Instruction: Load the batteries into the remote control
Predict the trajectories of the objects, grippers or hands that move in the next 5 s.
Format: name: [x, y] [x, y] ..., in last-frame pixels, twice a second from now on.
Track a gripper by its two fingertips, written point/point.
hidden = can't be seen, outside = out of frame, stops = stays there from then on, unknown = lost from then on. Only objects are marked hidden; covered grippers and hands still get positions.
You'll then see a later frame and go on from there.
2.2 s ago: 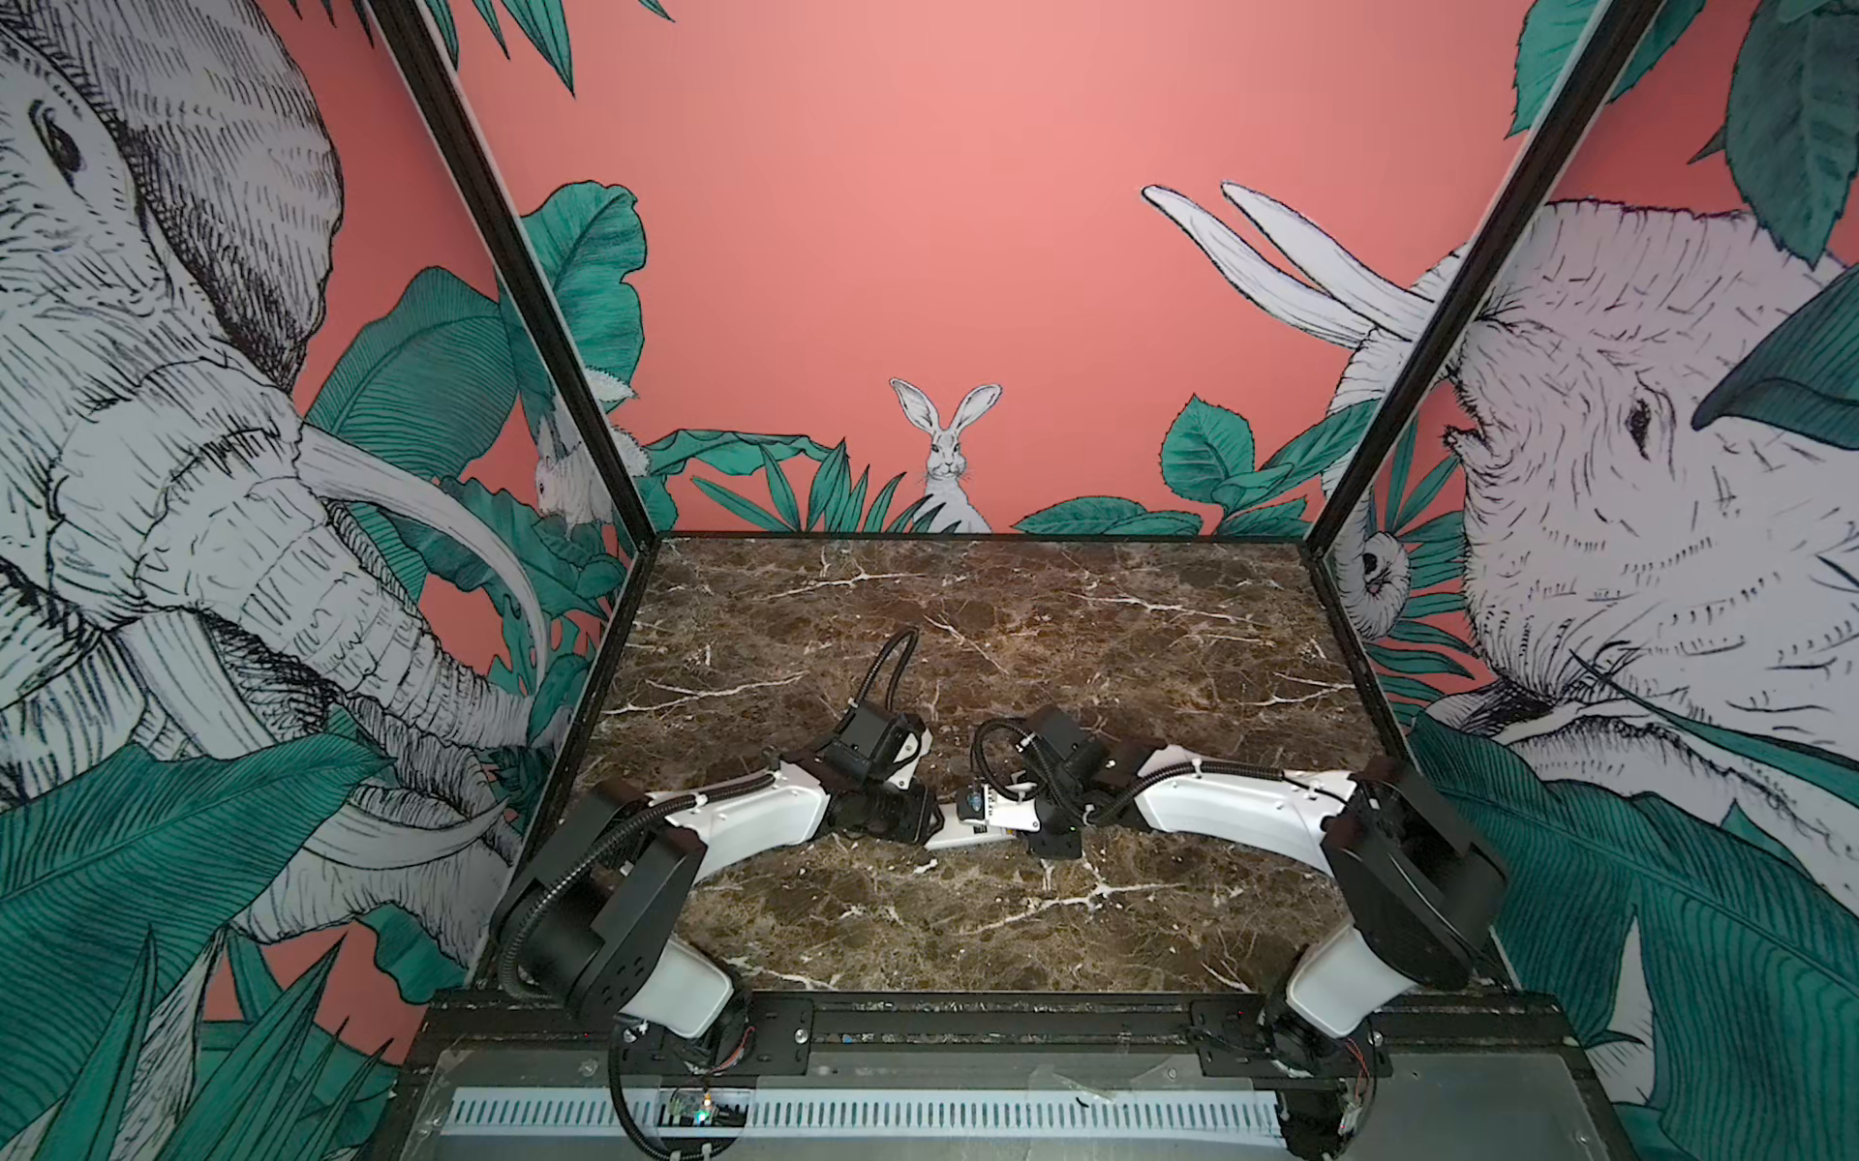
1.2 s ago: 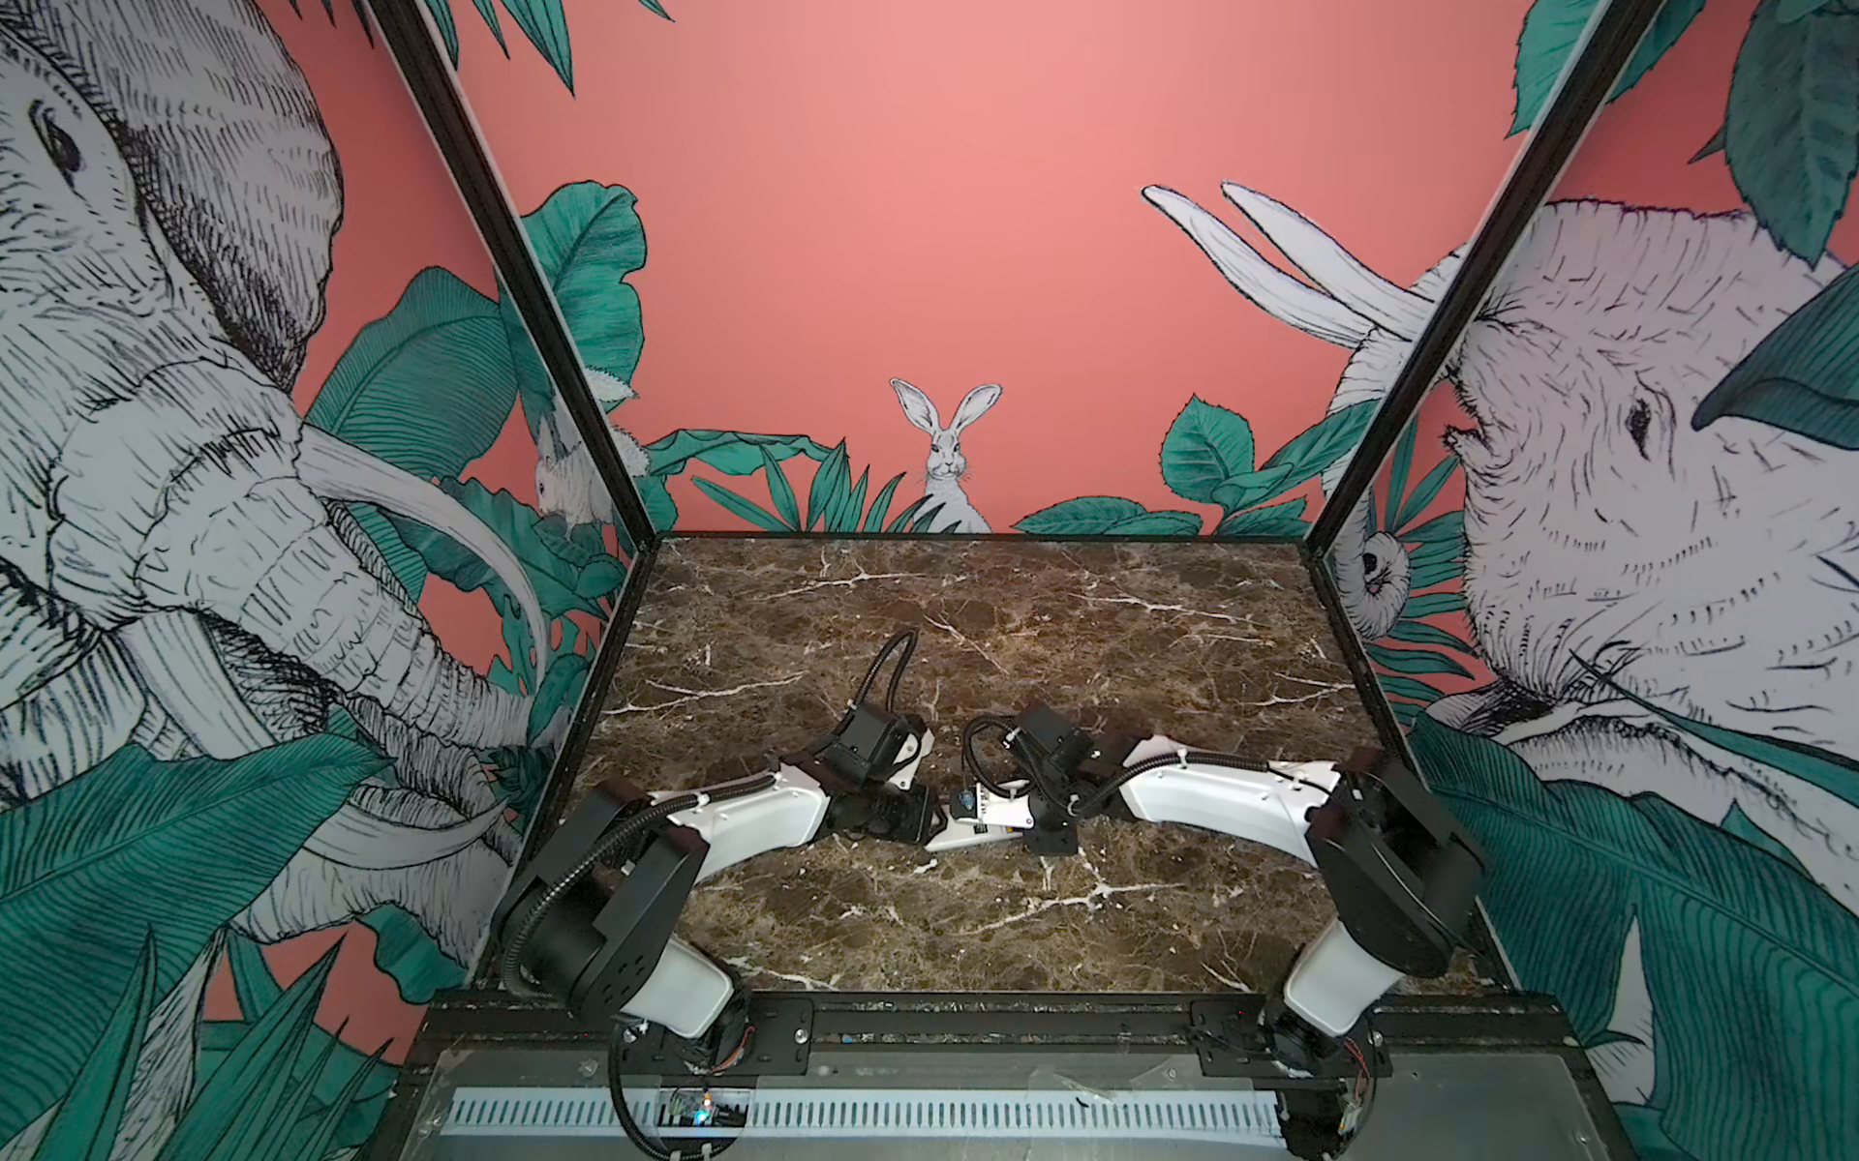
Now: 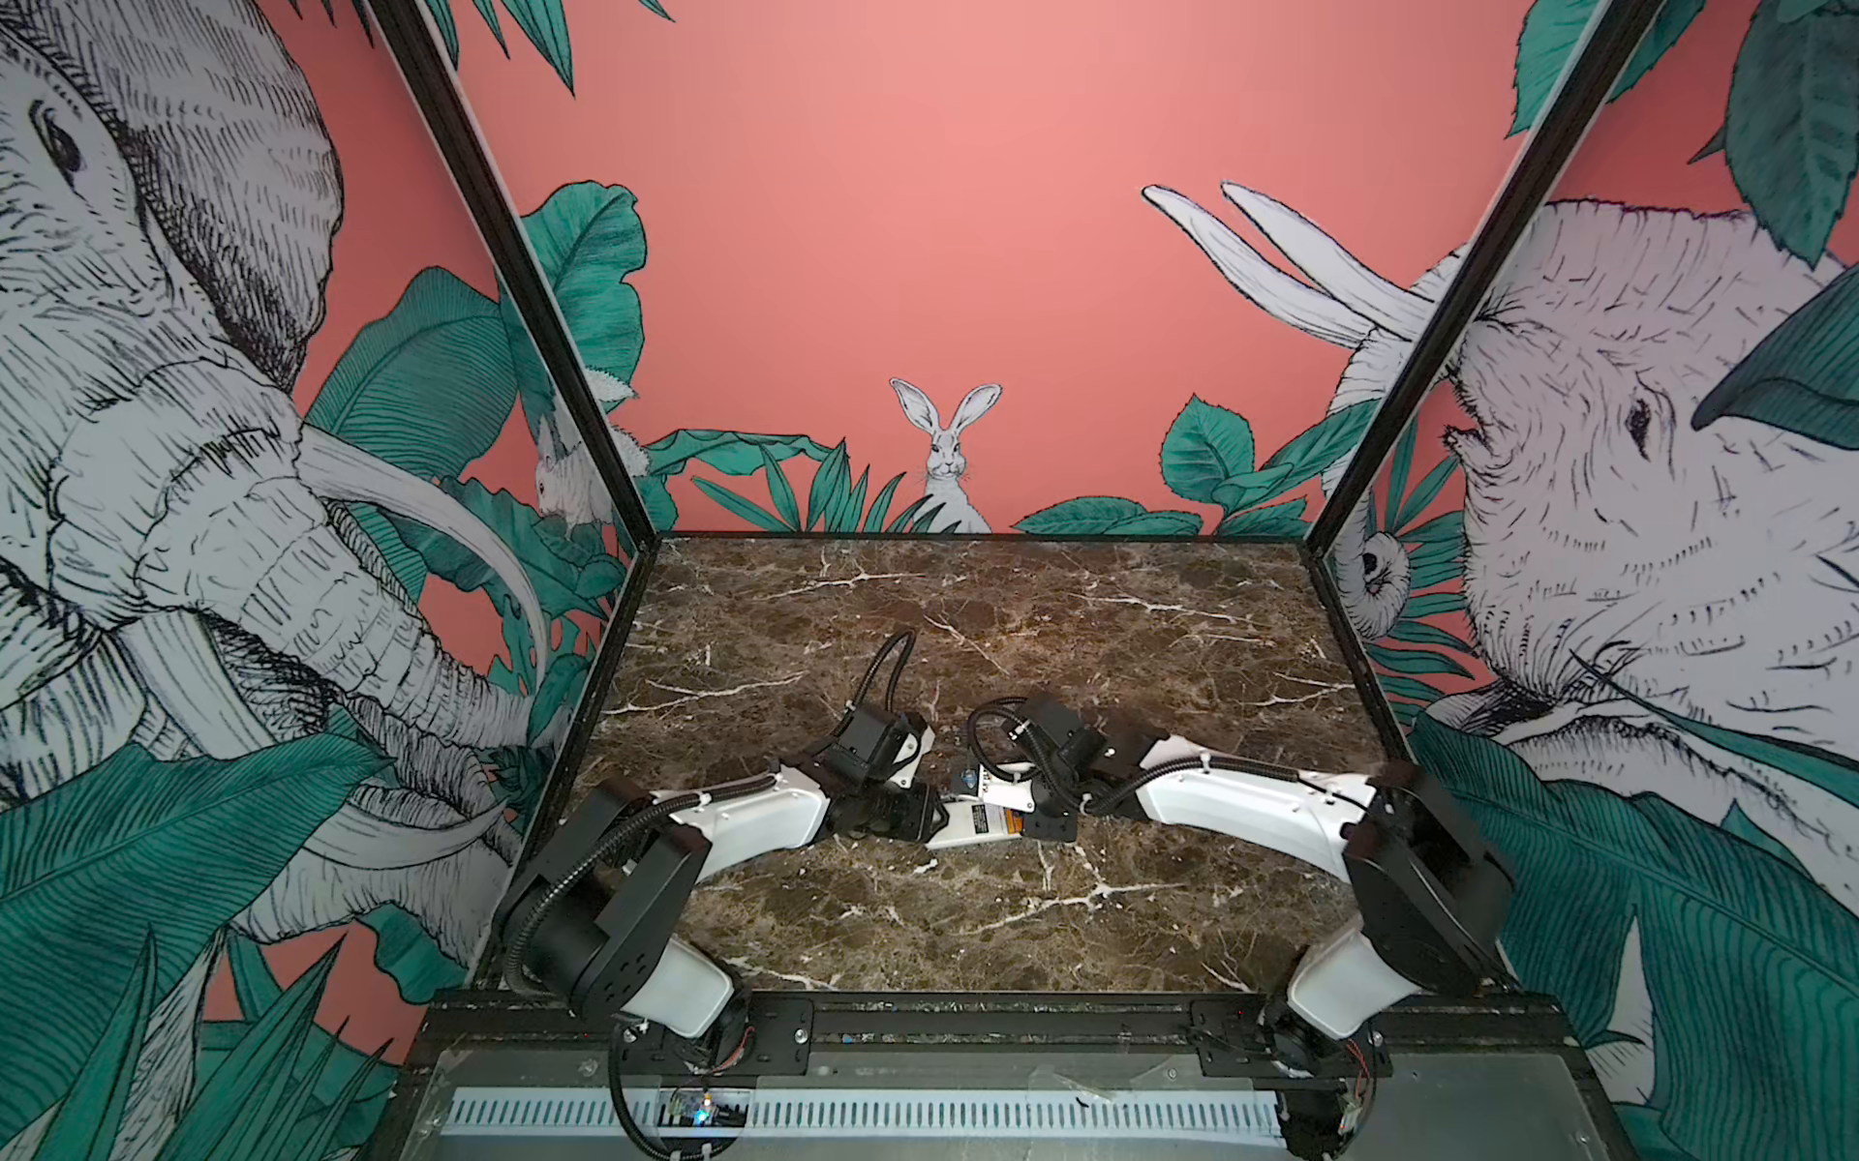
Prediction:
robot's left gripper: [921, 818]/[945, 822] [921, 817]/[945, 821] [919, 816]/[946, 821] [907, 813]/[944, 820] [884, 818]/[928, 822] [875, 827]/[919, 829] [871, 826]/[915, 827] [872, 824]/[915, 824] stops
robot's right gripper: [1009, 809]/[1010, 801] [1012, 799]/[1017, 774] [1024, 791]/[1036, 764] [1039, 804]/[1063, 778] [1042, 822]/[1067, 800] [1036, 839]/[1058, 820] [1012, 844]/[1031, 827] [997, 848]/[1013, 833] [979, 852]/[994, 837] [993, 833]/[1017, 810] [1034, 764]/[1059, 746]

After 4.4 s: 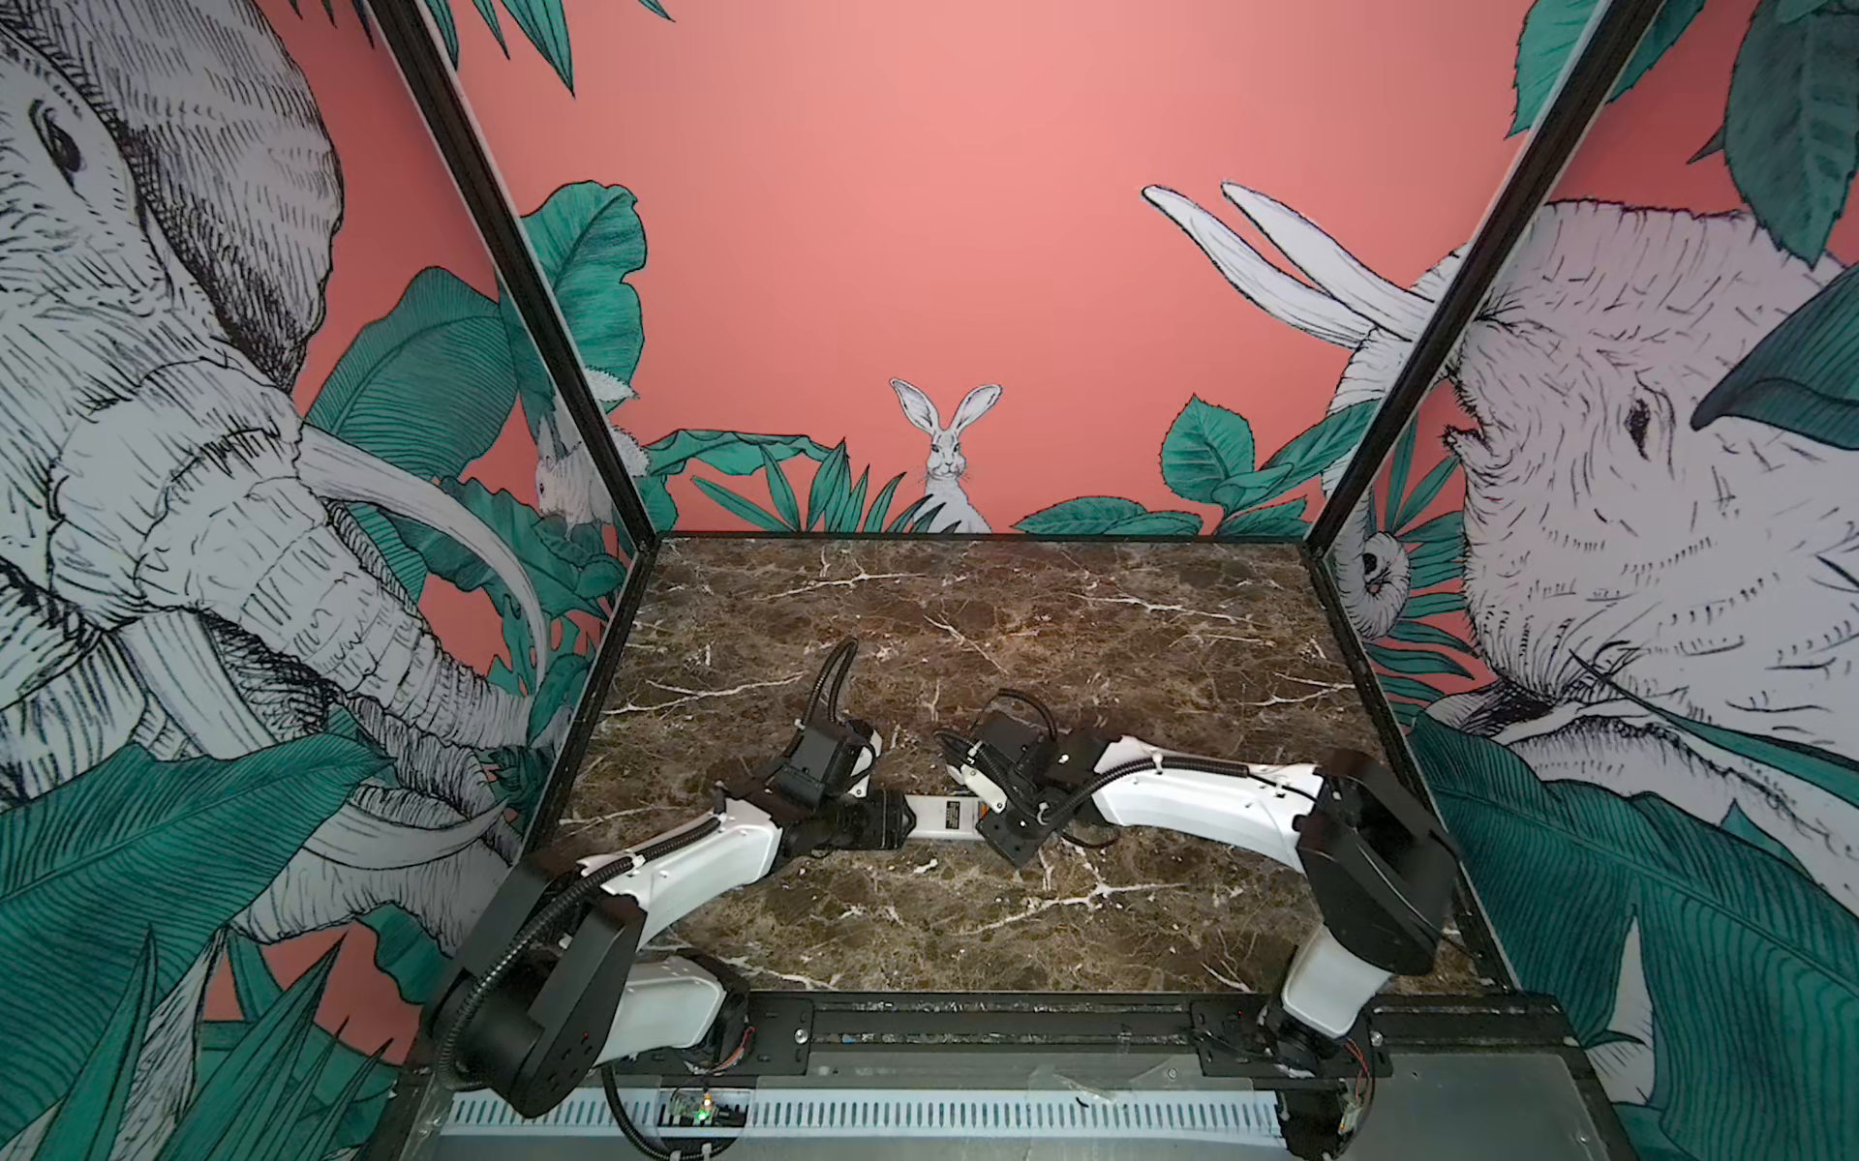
robot's right gripper: [986, 844]/[1008, 821] [1031, 776]/[1056, 756] [1026, 765]/[1049, 748] [1006, 765]/[1028, 750] [994, 774]/[1015, 759] [1002, 791]/[1021, 775] [1009, 818]/[1029, 802] stops

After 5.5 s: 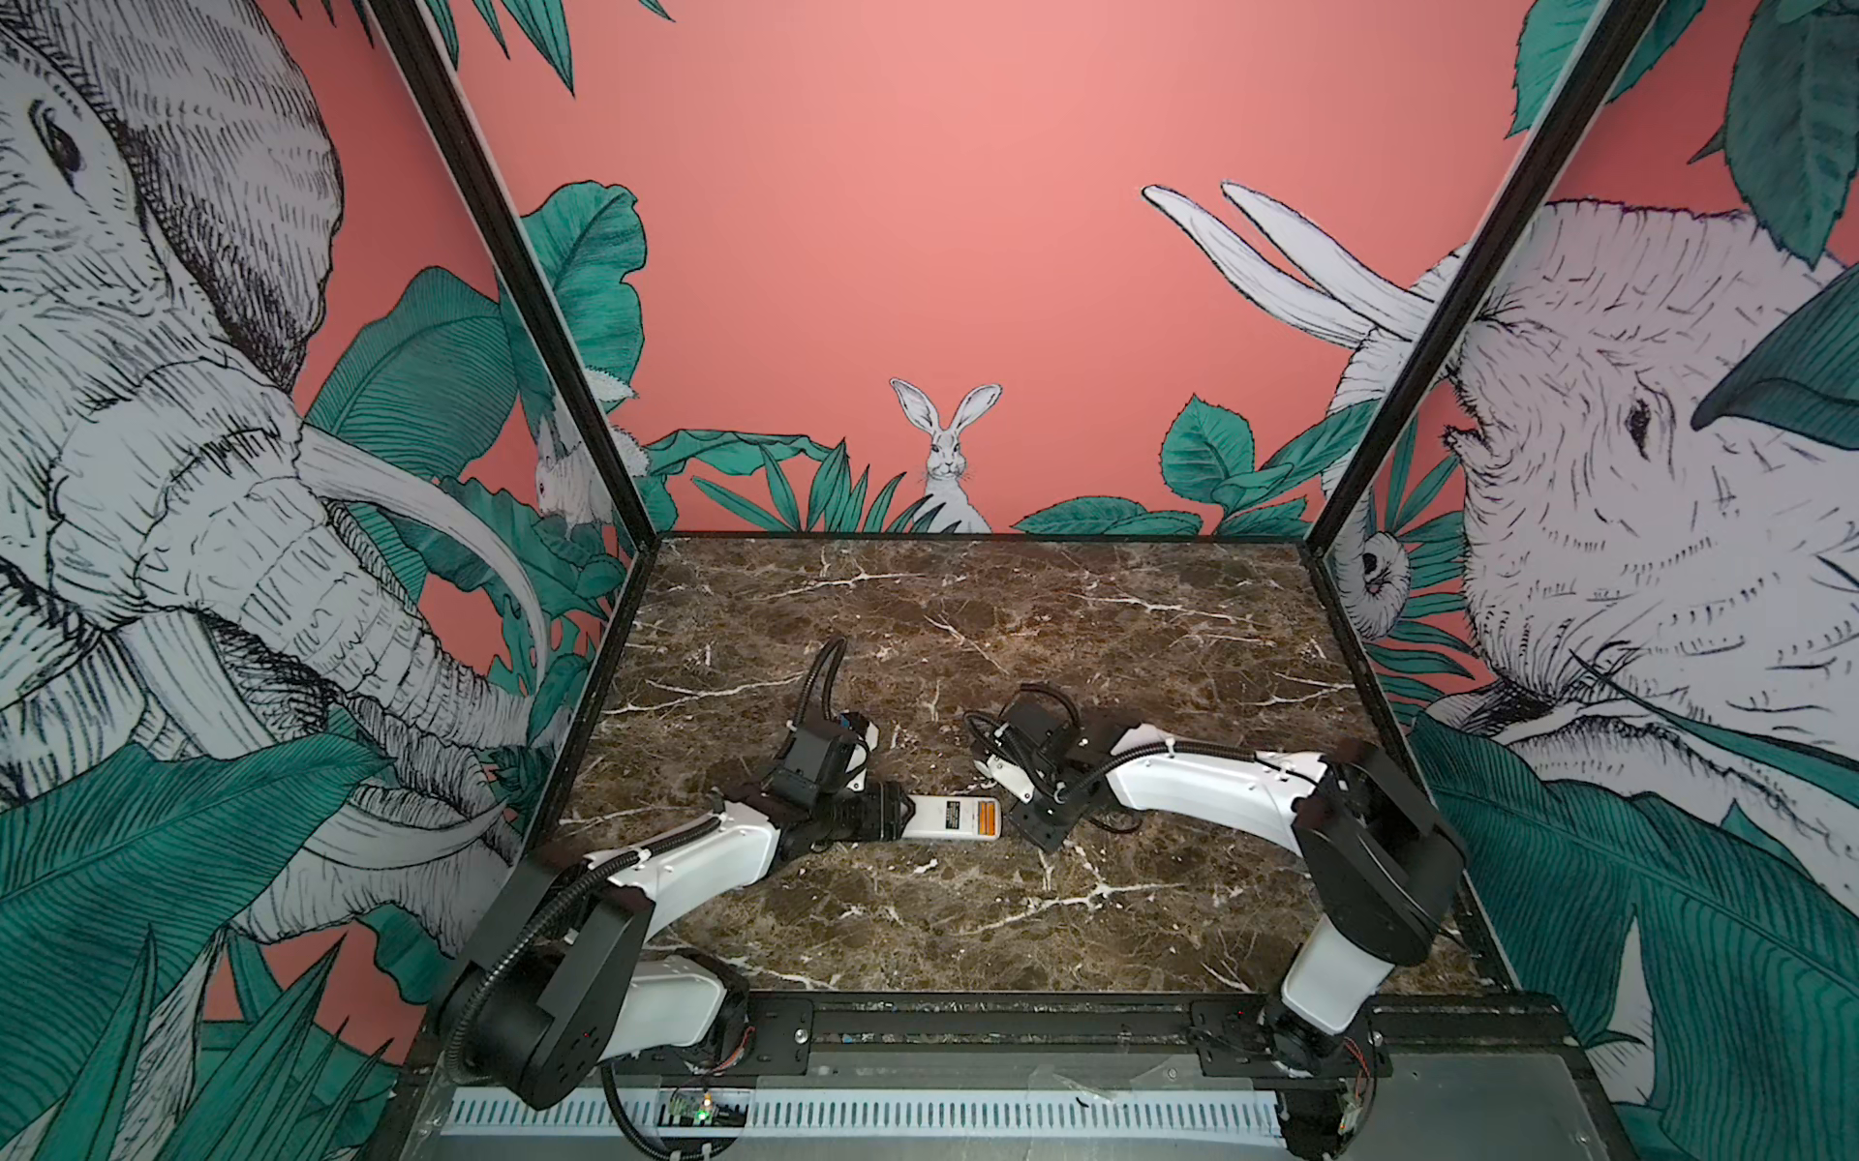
robot's right gripper: [1018, 832]/[1037, 810] [1000, 830]/[1008, 801] [987, 830]/[989, 799] [990, 833]/[990, 803] [987, 833]/[988, 803] [988, 835]/[988, 805] [989, 841]/[989, 811] [989, 838]/[989, 808] stops

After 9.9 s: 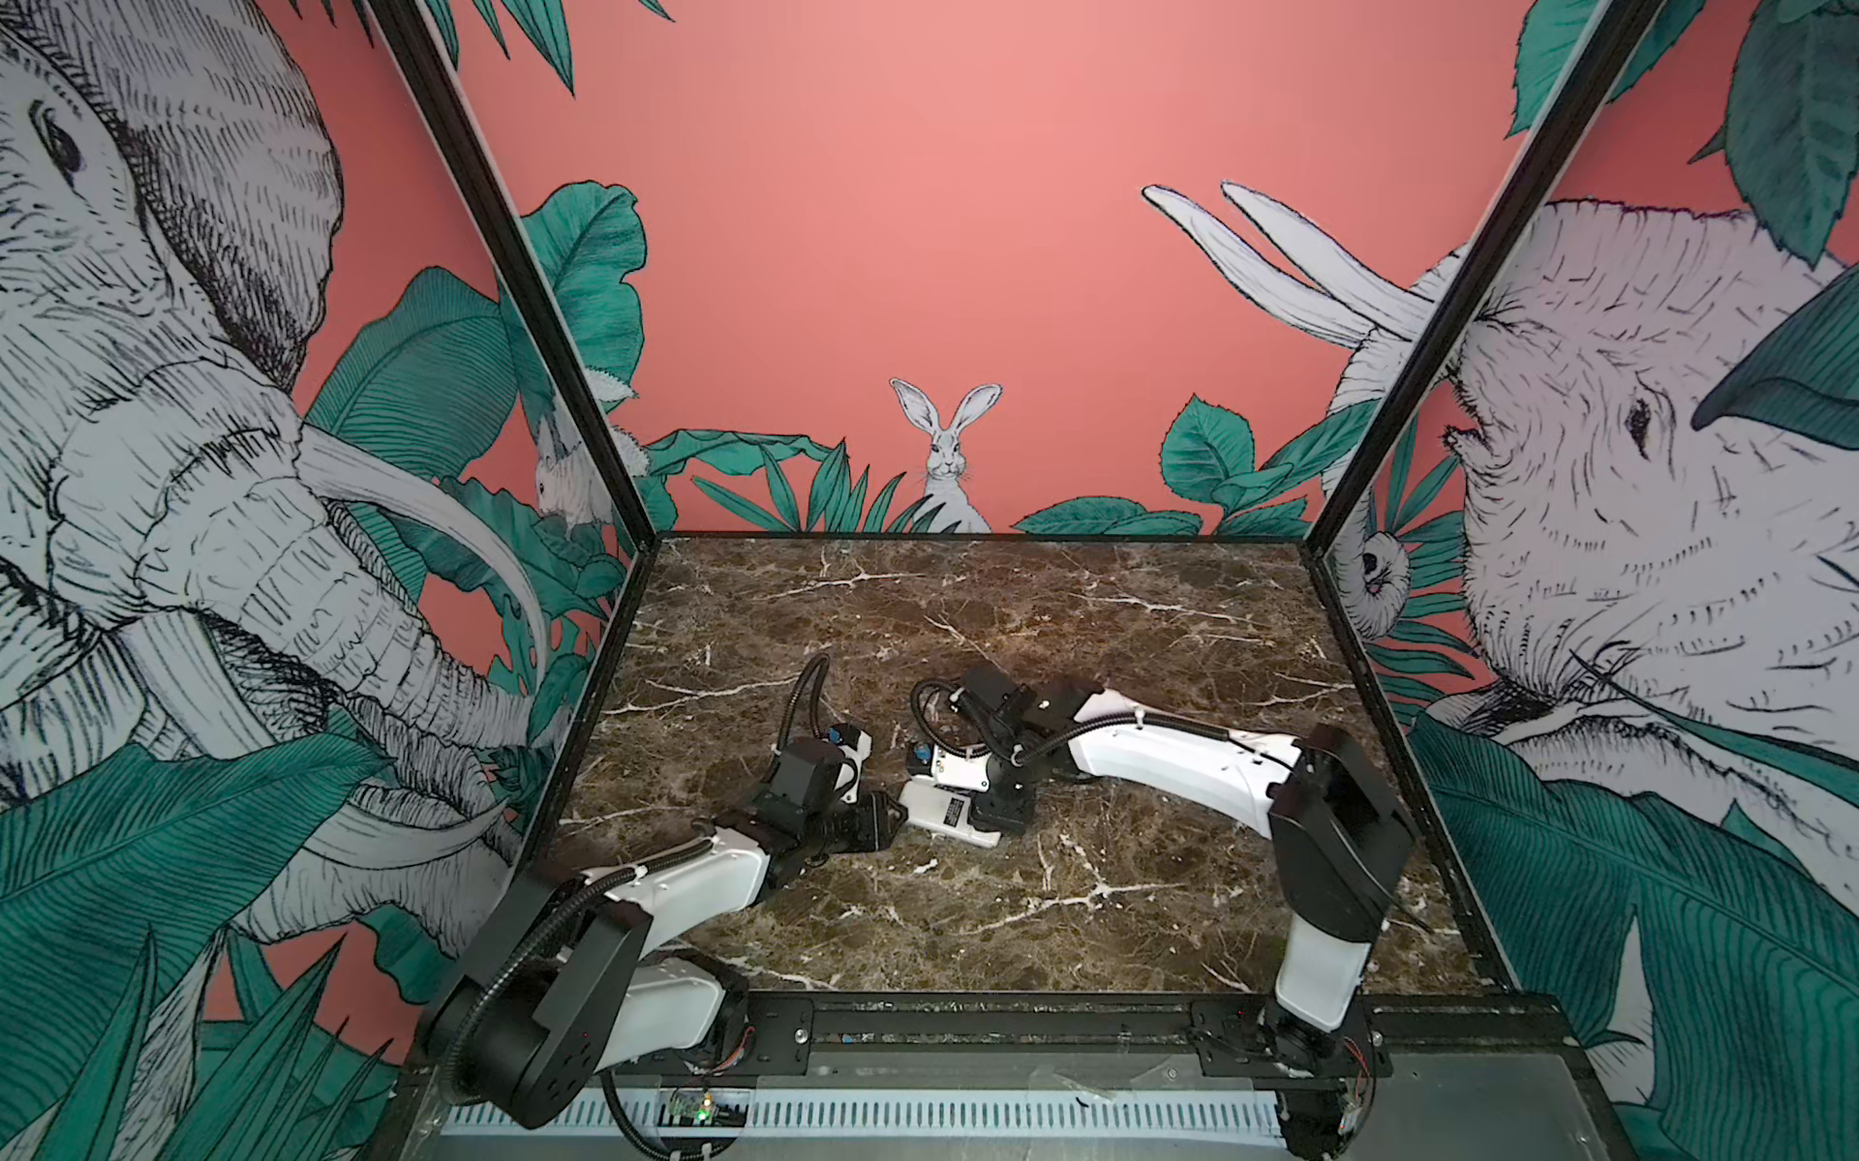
robot's right gripper: [972, 828]/[980, 784] [998, 818]/[1030, 800] [976, 817]/[1008, 818] [980, 817]/[1009, 822] [981, 822]/[1003, 826] [977, 821]/[995, 824] stops

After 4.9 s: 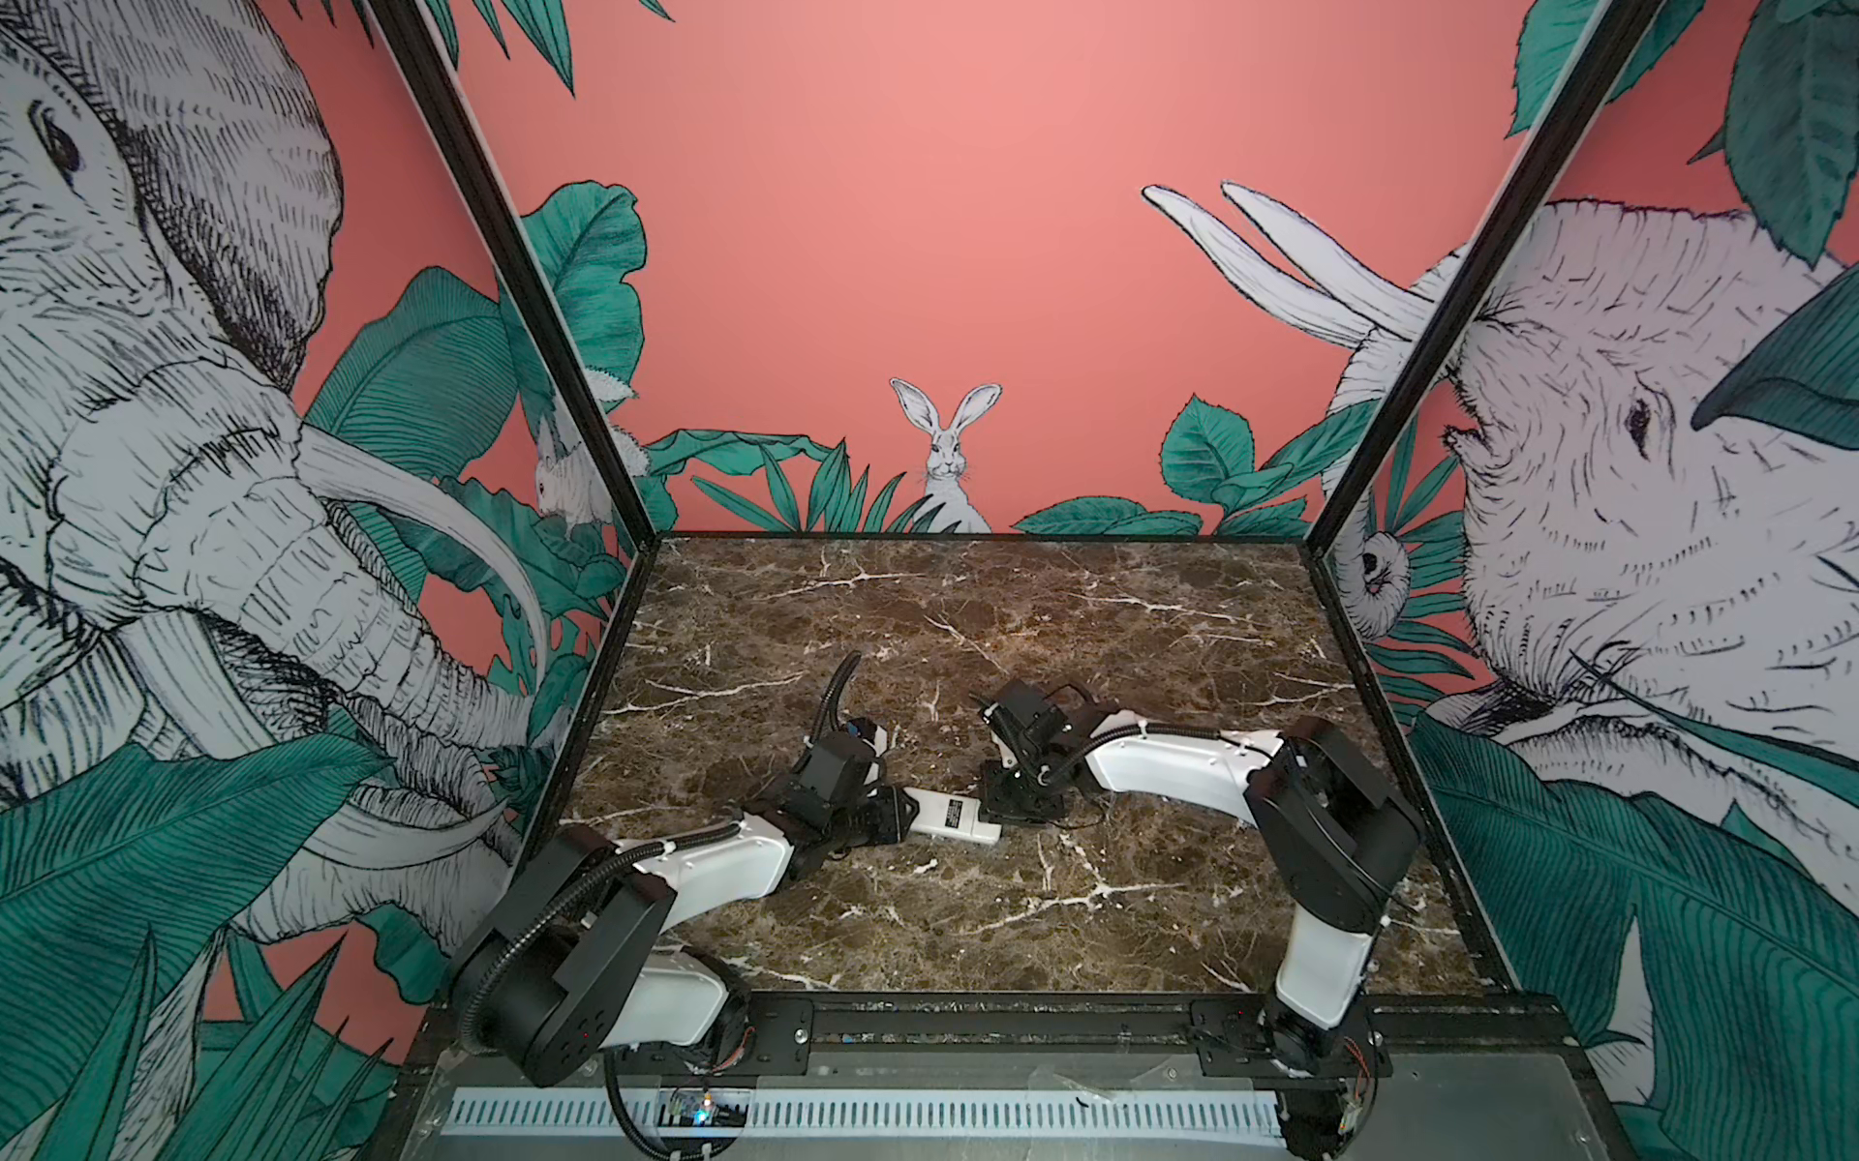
white remote control: [950, 816] [950, 816] [950, 816] [950, 816] [955, 816] [964, 820] [974, 825] [986, 829] stops
white battery cover: [985, 824] [985, 824] [985, 824] [985, 824] hidden hidden hidden hidden hidden [1025, 830] [1025, 830]
robot's left gripper: [903, 815]/[921, 813] [903, 815]/[921, 813] [903, 816]/[921, 814] [903, 815]/[921, 813] [906, 812]/[924, 811] [917, 818]/[934, 817] [925, 826]/[941, 826] [933, 834]/[949, 834] stops
robot's right gripper: [973, 820]/[988, 822] [968, 819]/[990, 824] [969, 818]/[989, 821] [962, 820]/[991, 823] [960, 821]/[995, 824] [965, 826]/[1006, 829] [968, 829]/[1015, 833] [978, 825]/[1029, 831] [996, 829]/[1049, 835] [1020, 836]/[1065, 841] [1017, 827]/[1045, 830]

